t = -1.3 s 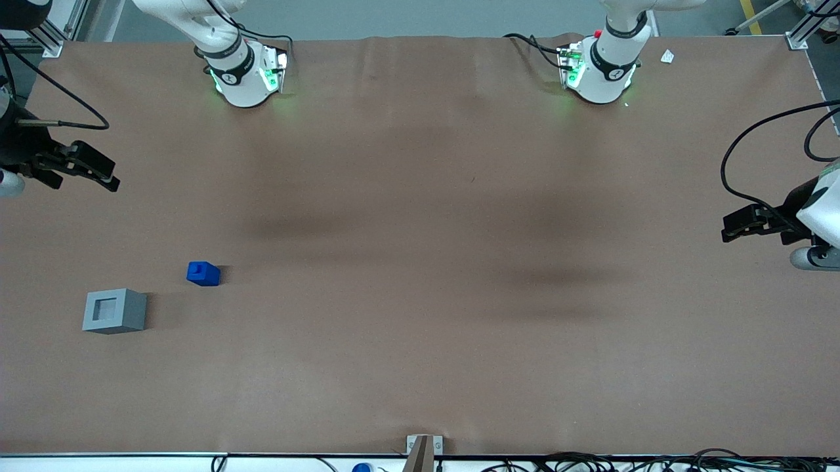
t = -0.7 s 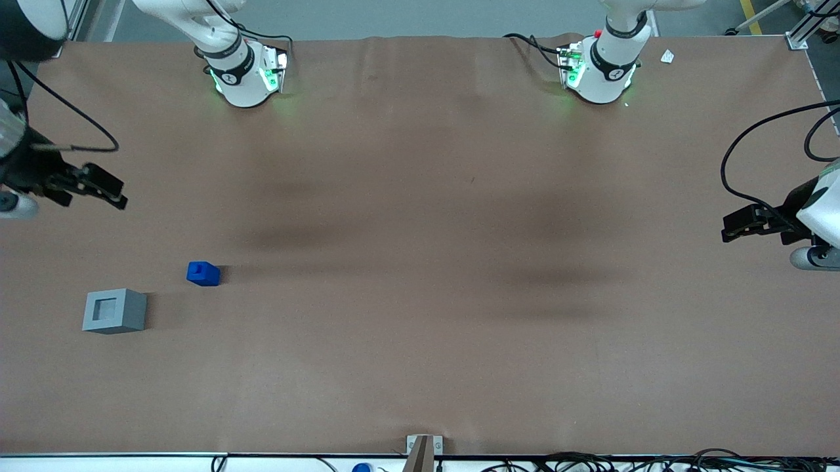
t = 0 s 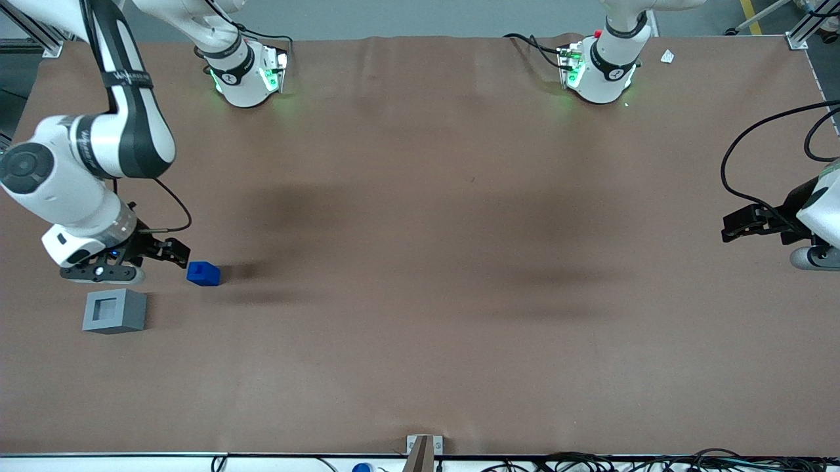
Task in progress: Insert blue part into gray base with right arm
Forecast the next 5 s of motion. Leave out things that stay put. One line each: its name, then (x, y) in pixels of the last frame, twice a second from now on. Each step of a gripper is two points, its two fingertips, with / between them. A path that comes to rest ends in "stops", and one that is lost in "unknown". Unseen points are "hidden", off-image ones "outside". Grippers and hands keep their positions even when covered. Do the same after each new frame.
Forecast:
blue block part: (203, 274) (203, 274) (203, 274) (196, 277) (183, 279) (147, 277) (111, 276) (97, 284) (90, 295) (89, 300) (92, 301)
gripper: (143, 263)/(184, 264) (174, 271)/(209, 272) (179, 273)/(208, 271) (188, 274)/(207, 273) (170, 275)/(190, 275) (108, 265)/(130, 265) (90, 271)/(111, 270) (77, 292)/(100, 289) (72, 297)/(94, 295) (79, 301)/(100, 299) (82, 302)/(103, 300)

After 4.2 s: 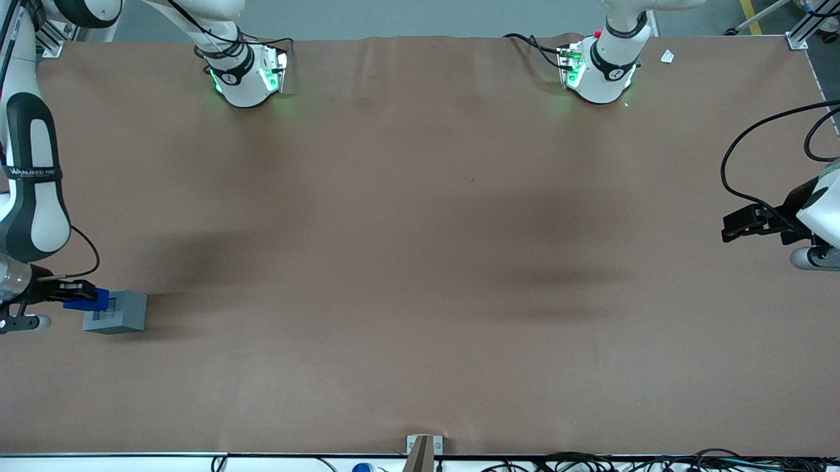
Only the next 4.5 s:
gripper: (74, 299)/(96, 298) (80, 302)/(102, 300) (83, 303)/(105, 301) (83, 305)/(105, 303) (81, 306)/(103, 304) (83, 309)/(104, 307) (85, 309)/(106, 307) (68, 308)/(108, 304) (52, 271)/(97, 269) (50, 206)/(101, 206)

